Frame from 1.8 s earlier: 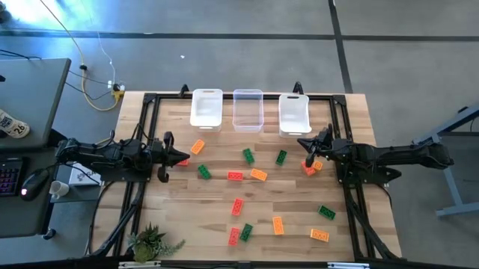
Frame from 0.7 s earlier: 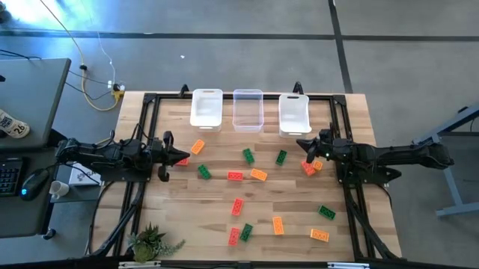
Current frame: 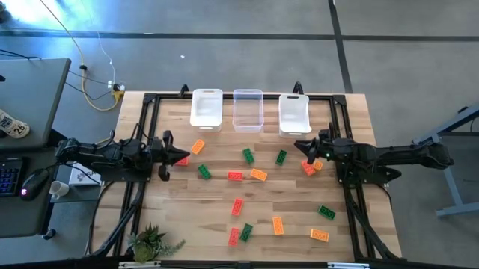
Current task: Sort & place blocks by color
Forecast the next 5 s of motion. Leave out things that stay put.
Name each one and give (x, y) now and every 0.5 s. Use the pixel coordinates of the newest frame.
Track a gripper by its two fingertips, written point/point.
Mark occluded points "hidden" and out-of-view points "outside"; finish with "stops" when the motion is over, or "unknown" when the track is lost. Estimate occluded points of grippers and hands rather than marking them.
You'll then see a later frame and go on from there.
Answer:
red brick: (308, 167) (308, 167) (308, 167) (308, 167) (308, 167) (308, 167) (308, 168) (305, 163) (300, 154) (296, 147) hidden
robot's left gripper: (190, 154)/(190, 154) (190, 151)/(190, 151) stops
robot's right gripper: (294, 143)/(296, 141) (299, 136)/(302, 131) (305, 148)/(310, 145) (301, 155)/(306, 153) (300, 160)/(306, 158) (301, 163)/(308, 160) (302, 164)/(310, 160) (303, 168)/(309, 164) (296, 162)/(300, 160) (284, 130)/(289, 127) (290, 112)/(295, 109)

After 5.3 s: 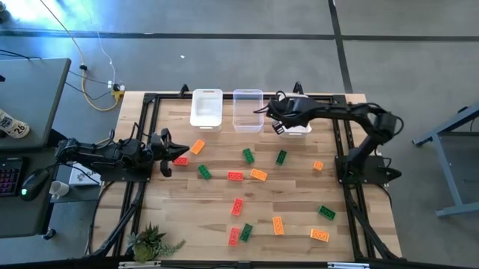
robot's left gripper: (190, 149)/(190, 149) (190, 150)/(190, 150) (190, 149)/(190, 150) (187, 138)/(188, 144) (187, 135)/(189, 141) (194, 134)/(198, 141) (196, 140)/(201, 145) stops

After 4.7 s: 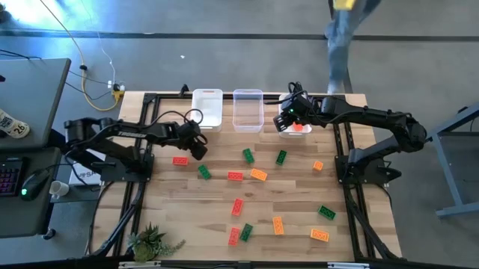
orange brick: hidden hidden hidden (213, 132) (219, 110) (234, 100) hidden (245, 99) (244, 105) (244, 110) (244, 115)
robot's left gripper: (195, 143)/(201, 148) (197, 142)/(202, 147) (200, 143)/(203, 146) (210, 131)/(213, 133) (218, 105)/(220, 107) (236, 92)/(238, 95) (246, 97)/(248, 101) (245, 95)/(247, 99) (245, 95)/(248, 99) (245, 95)/(247, 98) (241, 92)/(244, 96)
robot's right gripper: (282, 115)/(290, 112) (282, 115)/(290, 112) (282, 115)/(290, 112) (266, 113)/(272, 109) (246, 99)/(252, 94) (244, 90)/(249, 86) (243, 94)/(248, 91) (240, 100)/(246, 97) (243, 97)/(249, 95) (245, 98)/(251, 95) (247, 102)/(253, 98)

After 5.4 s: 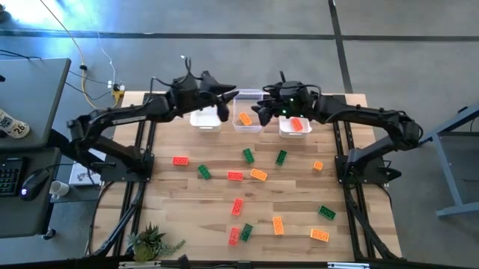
robot's left gripper: (235, 87)/(238, 91) (226, 104)/(228, 110) (228, 131)/(226, 142) (212, 154)/(206, 164) (210, 164)/(203, 172) (208, 166)/(202, 174) (208, 168)/(201, 176) (207, 165)/(201, 173) stops
robot's right gripper: (252, 108)/(257, 104) (255, 124)/(259, 119) (256, 141)/(260, 135) stops

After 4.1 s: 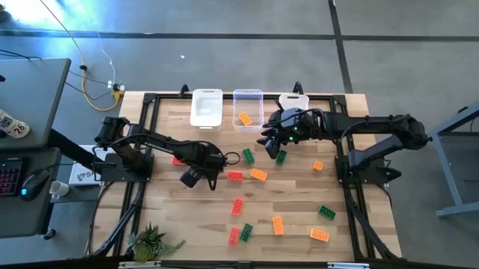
green brick: hidden hidden hidden hidden hidden hidden hidden hidden (208, 110) (205, 120) hidden
robot's left gripper: (207, 164)/(200, 172) (207, 165)/(199, 172) (206, 164)/(199, 169) (205, 164)/(199, 169) (205, 164)/(202, 168) (216, 139)/(215, 145) (207, 102)/(209, 108) (200, 98)/(204, 104) (201, 100)/(206, 107) (207, 108)/(212, 114) (206, 128)/(210, 136)
robot's right gripper: (257, 141)/(261, 135) (257, 141)/(261, 135) (257, 141)/(261, 135) (257, 140)/(261, 134) (257, 140)/(262, 134) (257, 140)/(261, 134) (257, 141)/(261, 134) (252, 151)/(255, 144) (246, 161)/(249, 154) (245, 171)/(247, 162) (241, 173)/(243, 164)

